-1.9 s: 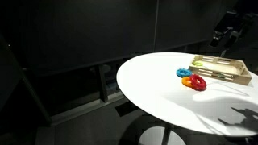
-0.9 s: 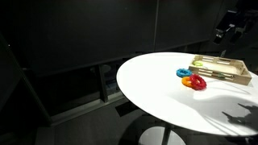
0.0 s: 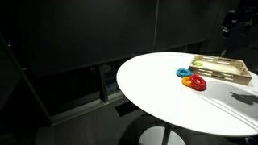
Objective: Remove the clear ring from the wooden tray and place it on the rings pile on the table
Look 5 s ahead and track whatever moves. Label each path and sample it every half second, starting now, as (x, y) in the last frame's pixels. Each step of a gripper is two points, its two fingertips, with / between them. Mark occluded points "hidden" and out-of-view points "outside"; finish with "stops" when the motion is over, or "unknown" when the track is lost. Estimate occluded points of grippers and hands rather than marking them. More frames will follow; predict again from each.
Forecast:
gripper: (244, 36)/(226, 38) (241, 40)/(223, 40) (238, 40)/(221, 41) (238, 41)/(221, 42) (233, 47)/(216, 48) (222, 54)/(207, 55) (217, 58)/(203, 59) (215, 63)/(201, 64) (215, 64)/(201, 66) (215, 65)/(201, 67) (214, 67)/(201, 69)

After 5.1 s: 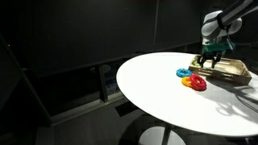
clear ring: (205, 68) (205, 67) (205, 65) (206, 60) (203, 60) (201, 67) (199, 74) (199, 78) (200, 79) stops
gripper: (213, 68)/(202, 69) (209, 69)/(205, 70) (210, 66)/(206, 66) (213, 61)/(208, 61) (209, 61)/(205, 62) (206, 68)/(202, 69) (206, 73)/(202, 74) (211, 74)/(199, 77) (215, 69)/(202, 73) (222, 59)/(209, 64) (236, 51)/(225, 56)

